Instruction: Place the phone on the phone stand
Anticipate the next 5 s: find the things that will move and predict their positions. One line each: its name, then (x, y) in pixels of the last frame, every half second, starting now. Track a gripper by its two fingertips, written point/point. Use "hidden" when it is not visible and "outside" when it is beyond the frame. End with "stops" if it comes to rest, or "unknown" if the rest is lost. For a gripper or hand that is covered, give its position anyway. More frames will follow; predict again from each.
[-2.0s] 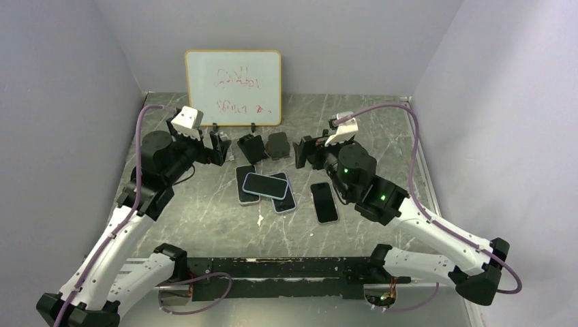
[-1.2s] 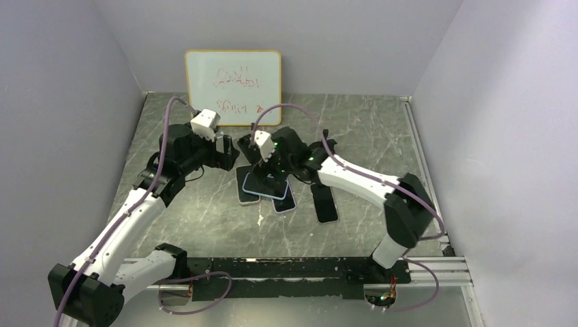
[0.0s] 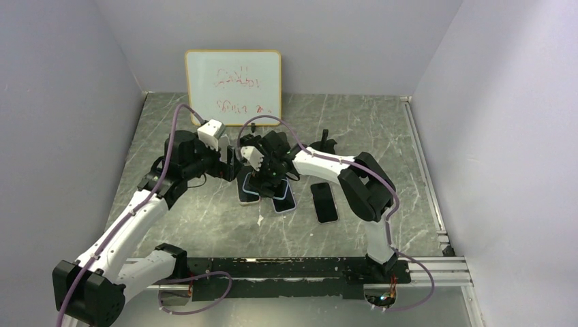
phone with light blue case: (265, 186) (266, 185) (268, 183) (260, 167) (254, 169) (251, 170) (248, 160) (233, 150) (222, 135) stops
robot's left gripper: (221, 155)/(243, 165) (221, 155)/(243, 165) (223, 164)/(244, 170) (229, 178)/(246, 175) (232, 166)/(241, 164) (234, 164)/(238, 164) (241, 148)/(243, 149) (230, 136)/(231, 138) (215, 122)/(217, 124) (215, 130)/(216, 131) (216, 128)/(217, 129)
robot's right gripper: (261, 196)/(268, 175) (261, 195)/(269, 175) (263, 191)/(270, 174) (252, 172)/(262, 154) (246, 179)/(255, 160) (245, 180)/(253, 161) (244, 174)/(257, 150) (289, 137)/(314, 115) (291, 152)/(313, 128) (288, 155)/(309, 131) (284, 157)/(304, 133)

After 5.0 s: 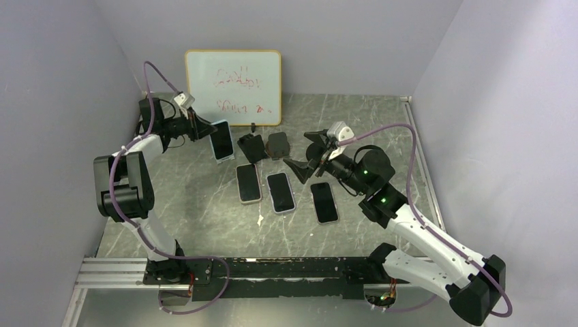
robot's left gripper: (216, 128)/(217, 129) (215, 129)/(216, 130) (214, 130)/(215, 131) (211, 130)/(212, 131) (209, 130)/(210, 131) (208, 131)/(209, 132) (208, 131)/(208, 132) (205, 131)/(206, 132) (206, 128)/(209, 132) (202, 132)/(214, 142) (194, 130)/(209, 141)
robot's right gripper: (284, 158)/(304, 133) (283, 159)/(303, 134) (283, 159)/(302, 135) (283, 160)/(301, 135) (283, 161)/(301, 136) (282, 161)/(301, 136) (282, 161)/(301, 136) (282, 161)/(300, 136) (282, 161)/(300, 136) (281, 162)/(299, 137) (268, 171)/(283, 147)

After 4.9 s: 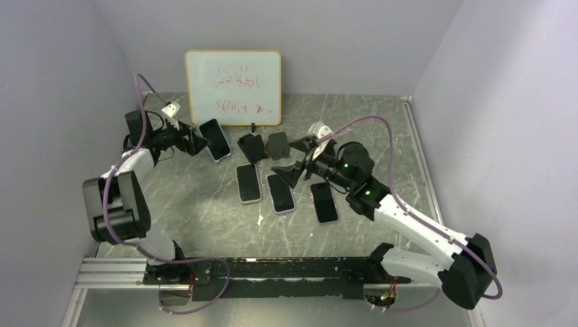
robot's left gripper: (196, 130)/(210, 142) (181, 131)/(202, 133) (196, 149)/(217, 149) (202, 156)/(224, 156) (202, 158)/(224, 159) (205, 161)/(226, 160) (210, 171)/(230, 168) (196, 168)/(218, 164) (187, 151)/(212, 148) (177, 150)/(199, 143) (180, 148)/(202, 141)
robot's right gripper: (271, 167)/(287, 144) (249, 177)/(270, 161) (233, 190)/(257, 179) (238, 192)/(262, 184) (237, 195)/(260, 187) (242, 197)/(256, 192) (231, 199)/(254, 191) (224, 188)/(249, 182) (227, 188)/(253, 187) (216, 174)/(243, 176) (226, 182)/(251, 183)

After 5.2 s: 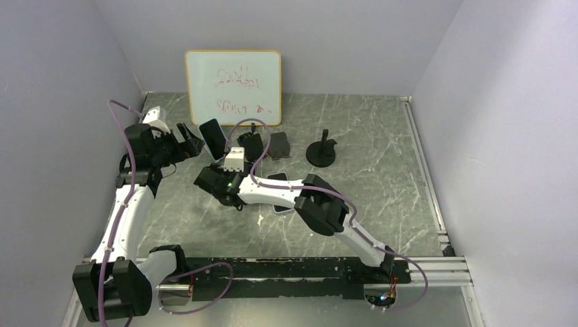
phone with cream case: (244, 181) (244, 181) (244, 181) (244, 183) (242, 190) (236, 202) (232, 208) (233, 208) (236, 199) (242, 177) (247, 146)
robot's left gripper: (181, 148)/(202, 141) (181, 148)/(203, 142) (182, 149)/(204, 143) (183, 150)/(204, 144) (195, 165)/(214, 159) (217, 194)/(232, 185) (216, 195)/(223, 189) (218, 195)/(219, 194) (223, 187)/(224, 186) (230, 162)/(231, 162) (239, 118)/(240, 119)
robot's right gripper: (223, 181)/(248, 182) (221, 181)/(247, 182) (226, 183)/(251, 184) (227, 184)/(251, 185) (237, 196)/(257, 192) (231, 213)/(247, 204) (231, 218)/(245, 208) (231, 218)/(245, 208) (238, 209)/(258, 197) (283, 148)/(306, 141) (279, 160)/(300, 151)

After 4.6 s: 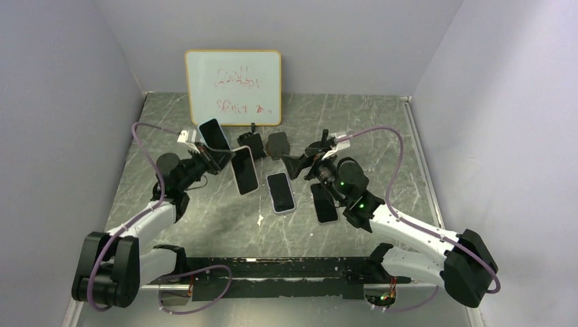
phone with cream case: (244, 170) (248, 137) (251, 124) (252, 133) (251, 141) (251, 137) (254, 136) (255, 140) stops
robot's left gripper: (233, 152)/(234, 152) (241, 112)/(242, 112) (249, 108)/(250, 109) (241, 118)/(242, 119) (245, 126)/(245, 127) (245, 122)/(246, 123) (245, 119)/(246, 119) (248, 122)/(249, 122) (244, 125)/(245, 126) (243, 126)/(243, 127) (233, 127)/(246, 136)
robot's right gripper: (283, 155)/(306, 148) (278, 162)/(299, 152) (282, 164)/(302, 153) (279, 168)/(299, 157) (277, 170)/(295, 160) (275, 172)/(293, 162) (274, 173)/(293, 162) (274, 173)/(292, 162) (273, 174)/(291, 164) (273, 177)/(291, 167) (273, 182)/(292, 173)

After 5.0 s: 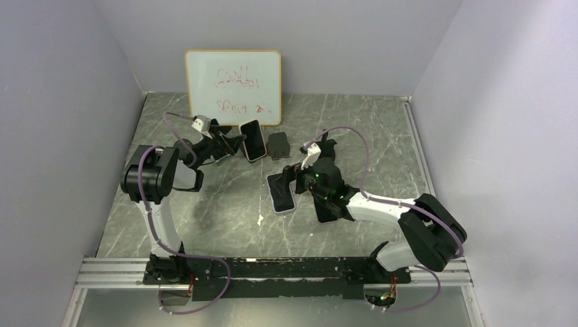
phone with lavender case: (281, 192) (281, 192) (280, 192) (277, 192) (274, 193) (270, 197) (269, 200) (270, 201) (272, 200) (281, 175) (286, 143)
robot's left gripper: (233, 127)/(246, 136) (218, 120)/(235, 130) (224, 135)/(242, 145) (225, 153)/(242, 159) (232, 162)/(249, 163) (253, 176)/(266, 174) (257, 180)/(266, 177) (259, 185)/(265, 182) (263, 184)/(264, 184) (278, 161)/(279, 161) (285, 123)/(286, 124)
robot's right gripper: (272, 182)/(292, 173) (275, 201)/(297, 190) (270, 205)/(292, 194) (268, 203)/(288, 194) (267, 202)/(286, 195) (263, 210)/(281, 202) (264, 212)/(281, 203) (265, 212)/(282, 203) (266, 213)/(284, 204) (276, 187)/(299, 176) (291, 188)/(315, 176)

